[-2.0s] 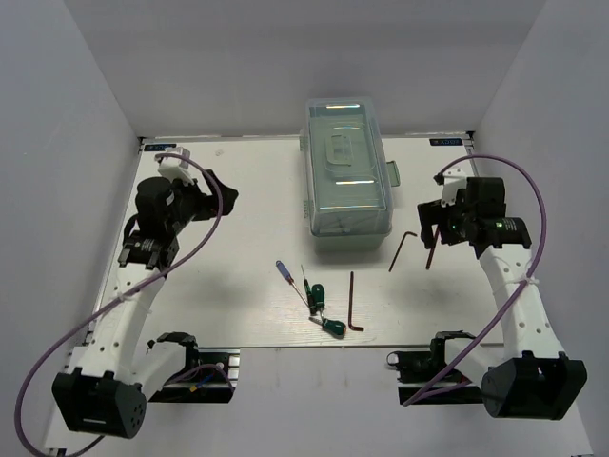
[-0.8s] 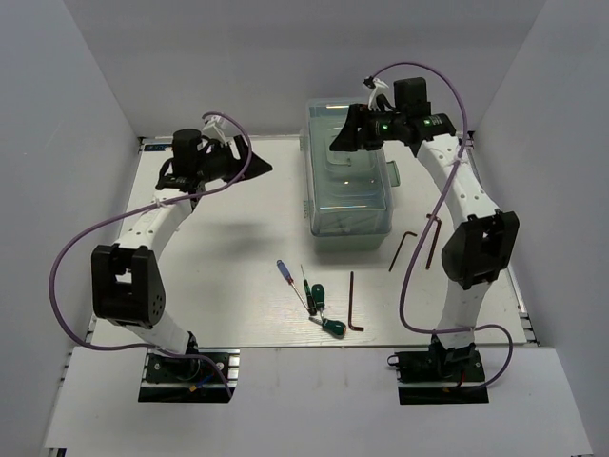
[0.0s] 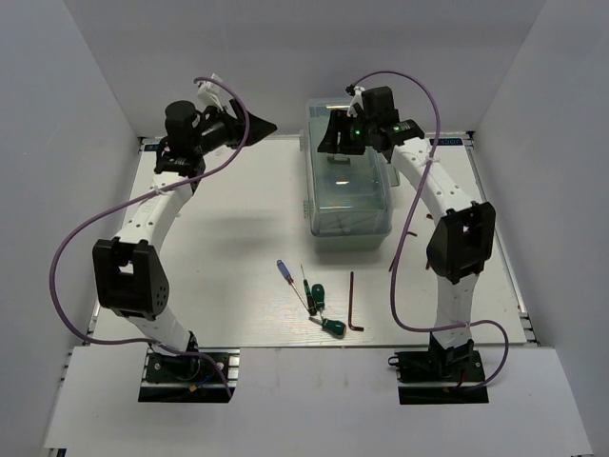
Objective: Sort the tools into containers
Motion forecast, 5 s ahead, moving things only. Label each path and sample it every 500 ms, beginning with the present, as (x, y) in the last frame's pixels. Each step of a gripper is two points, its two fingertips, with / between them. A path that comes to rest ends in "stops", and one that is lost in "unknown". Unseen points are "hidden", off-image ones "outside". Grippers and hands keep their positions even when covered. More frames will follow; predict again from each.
green toolbox with clear lid: (348, 173) (348, 173) (340, 177) (340, 177) (340, 177) (340, 177) (340, 177) (340, 177) (337, 178) (332, 179) (332, 179)
robot's left gripper: (262, 128)/(275, 126) (268, 118)/(281, 114) (297, 121)/(308, 117) (309, 140)/(322, 135) (307, 137)/(321, 130) (312, 140)/(327, 132) (280, 134)/(300, 125) (263, 125)/(285, 117) (279, 123)/(299, 117) (292, 135)/(311, 127) (303, 139)/(320, 130)
robot's right gripper: (319, 150)/(334, 151) (318, 150)/(333, 151) (313, 151)/(324, 155) (316, 149)/(324, 154) (318, 148)/(325, 154) (318, 148)/(325, 153) (316, 150)/(327, 153) (312, 155)/(326, 156) (308, 154)/(320, 157) stops

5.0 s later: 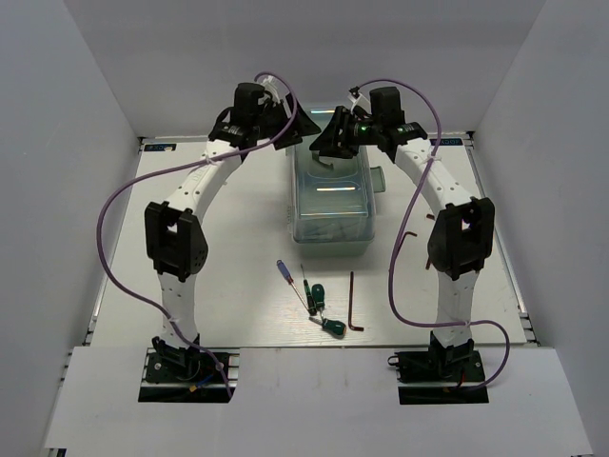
green toolbox with clear lid: (332, 179) (332, 179) (332, 179) (332, 179) (332, 179) (332, 177) (316, 168) (307, 169) (297, 177) (293, 181) (293, 181)
large brown hex key: (434, 239) (434, 239) (434, 239) (434, 239) (434, 239) (434, 239) (434, 239) (434, 239) (434, 239) (435, 240) (438, 204)
robot's left gripper: (303, 139)/(320, 130) (312, 145)/(324, 137) (320, 146)/(322, 145) (320, 146)/(322, 145) (320, 146)/(323, 145) (322, 142)/(324, 140) (256, 125)/(258, 124) (215, 150)/(230, 140) (193, 139)/(193, 139) (259, 192)/(272, 195) (322, 251)/(338, 261)
robot's right gripper: (310, 148)/(318, 153) (310, 149)/(318, 154) (323, 150)/(333, 154) (389, 162)/(403, 167) (377, 181)/(389, 190) (374, 186)/(374, 186) (383, 183)/(384, 184) (396, 175)/(406, 185) (442, 208)/(451, 209) (430, 239)/(447, 242) (440, 233)/(440, 233)

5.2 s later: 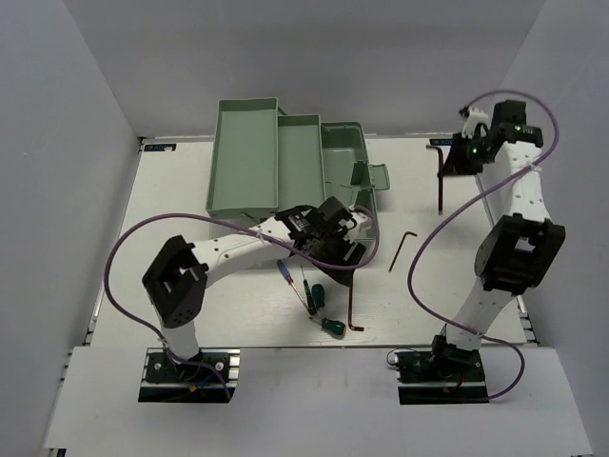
large brown hex key: (440, 176) (348, 171) (327, 201) hidden hidden hidden hidden (325, 209) stops
medium brown hex key: (352, 304) (352, 304) (351, 304) (349, 306) (363, 283) (359, 221) (342, 194) (342, 215) stops
small brown hex key: (401, 248) (401, 248) (401, 248) (401, 248) (401, 248) (401, 248) (401, 248) (401, 248) (410, 219) (380, 193) (355, 210)
robot's left gripper: (331, 269)/(349, 283) (340, 278)/(359, 291) (346, 293)/(356, 299) (350, 296)/(352, 297) (375, 271)/(377, 272) (363, 221)/(366, 222) (338, 164)/(340, 164) (333, 169)/(355, 172) (279, 236)/(297, 243) (272, 288)/(296, 292) (280, 285)/(301, 285)
robot's right gripper: (439, 176)/(439, 176) (342, 171)/(344, 172) (358, 160)/(366, 163) (395, 194)/(408, 199) (413, 233)/(421, 234) (412, 237)/(422, 239) (395, 243)/(407, 243) (399, 248)/(403, 249) (420, 234)/(420, 234) (373, 174)/(373, 174) (340, 194)/(352, 195)

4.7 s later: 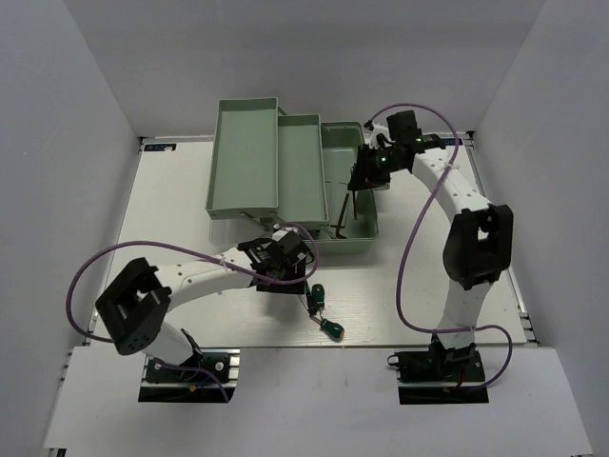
small brown hex key: (354, 191) (355, 218) (355, 218) (355, 218) (355, 218) (355, 218) (355, 218) (350, 216) stops
blue-handled screwdriver: (290, 280) (290, 283) (291, 299) (305, 275) hidden (300, 178) (296, 175) (293, 172) stops
thin green-black screwdriver: (308, 292) (308, 292) (308, 292) (308, 292) (308, 292) (308, 292) (308, 292) (308, 292) (306, 294) (303, 297) (313, 214)
stubby green screwdriver: (319, 299) (319, 299) (319, 299) (319, 299) (319, 299) (319, 299) (319, 299) (319, 299) (331, 298) (348, 295) (351, 294)
robot's left gripper: (274, 288)/(299, 290) (282, 285)/(299, 285) (296, 284)/(296, 284) (303, 283)/(303, 283) (314, 199)/(314, 199) (286, 160)/(308, 159) (243, 178)/(276, 176) (215, 225)/(248, 220) (219, 229)/(251, 224) (230, 241)/(260, 239) (257, 267)/(271, 267)
robot's right gripper: (349, 188)/(355, 188) (345, 198)/(357, 199) (351, 205)/(362, 206) (364, 228)/(369, 226) (368, 257)/(371, 250) (353, 286)/(356, 272) (306, 285)/(316, 272) (300, 289)/(312, 277) (304, 293)/(310, 287) (302, 303)/(303, 301) (311, 204)/(313, 203)

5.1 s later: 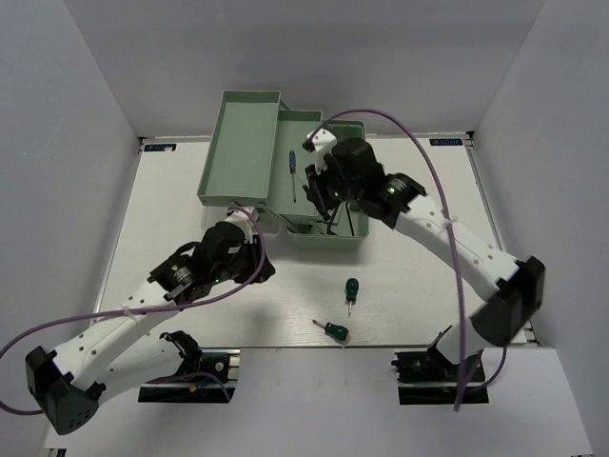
thin green-black screwdriver: (315, 198) (293, 186) (290, 187) stops
stubby green screwdriver with orange cap: (333, 330) (333, 330) (333, 330) (333, 330) (331, 330) hidden (231, 146) (229, 141) (235, 148) stops
stubby green screwdriver: (351, 294) (352, 294) (352, 294) (354, 294) (354, 294) (354, 294) (354, 294) (354, 294) (353, 294) (346, 279) (291, 190)
robot's left gripper: (265, 269)/(274, 269) (291, 287)/(311, 296) (311, 302)/(338, 302) (326, 324)/(350, 308) (319, 341)/(335, 325) (328, 315)/(336, 310) (273, 150)/(283, 144) (222, 137)/(231, 132) (217, 136)/(243, 126) (153, 204)/(177, 183) (171, 230)/(191, 210)
robot's right gripper: (310, 195)/(312, 193) (293, 167)/(308, 164) (359, 154)/(381, 154) (387, 191)/(406, 196) (403, 203)/(421, 209) (405, 230)/(405, 230) (376, 292)/(386, 285) (354, 292)/(370, 286) (349, 291)/(361, 287) (348, 291)/(357, 287) (297, 197)/(305, 190)

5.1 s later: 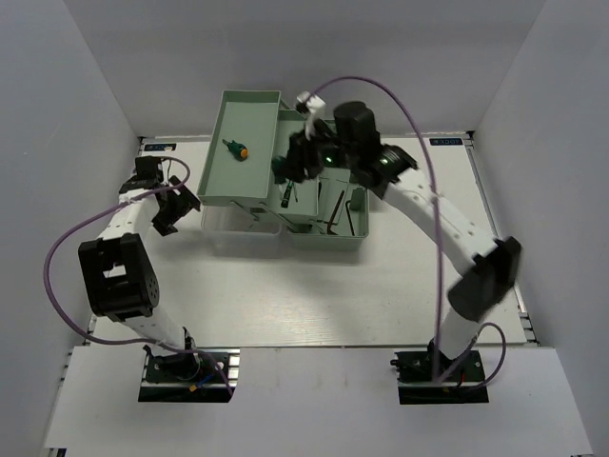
green toolbox with clear lid: (285, 175) (285, 175) (287, 175) (300, 176) (300, 176) (301, 174) (303, 179) (301, 174) (301, 173) (320, 168) (334, 165)
medium brown hex key: (335, 213) (335, 213) (337, 213) (348, 209) (349, 208) (349, 208) (353, 207) hidden hidden hidden hidden
small brown hex key: (349, 216) (349, 216) (351, 216) hidden (364, 209) (364, 209) (367, 209) hidden hidden hidden hidden
blue-handled screwdriver: (292, 171) (292, 171) (295, 173) (304, 171) (305, 171) (305, 171) (311, 175) hidden hidden hidden hidden
thin green-black screwdriver: (288, 187) (288, 187) (290, 187) (305, 187) (305, 187) (305, 187) (314, 191) hidden hidden hidden hidden
stubby green screwdriver with orange cap: (236, 149) (236, 149) (237, 149) (247, 155) (248, 155) (248, 154) (253, 163) (271, 158) (279, 158) (304, 160) (325, 164)
stubby green screwdriver: (279, 171) (252, 169) (236, 176) (234, 191) (234, 191) (234, 190) (247, 199) (264, 187) (270, 177) (298, 174) (315, 177)
robot's left gripper: (176, 230)/(196, 211) (186, 223)/(205, 209) (196, 211)/(211, 201) (200, 230)/(218, 219) (174, 241)/(194, 223) (184, 255)/(202, 236) (209, 266)/(221, 247) (224, 237)/(235, 220) (227, 222)/(238, 206) (248, 155)/(258, 141) (297, 135)/(306, 123)
robot's right gripper: (276, 171)/(283, 165) (246, 161)/(256, 156) (252, 179)/(258, 163) (273, 276)/(265, 252) (258, 262)/(252, 238) (246, 243)/(246, 243) (256, 248)/(256, 248) (252, 249)/(252, 231) (270, 222)/(270, 222) (403, 145)/(403, 145) (403, 201)/(403, 201)

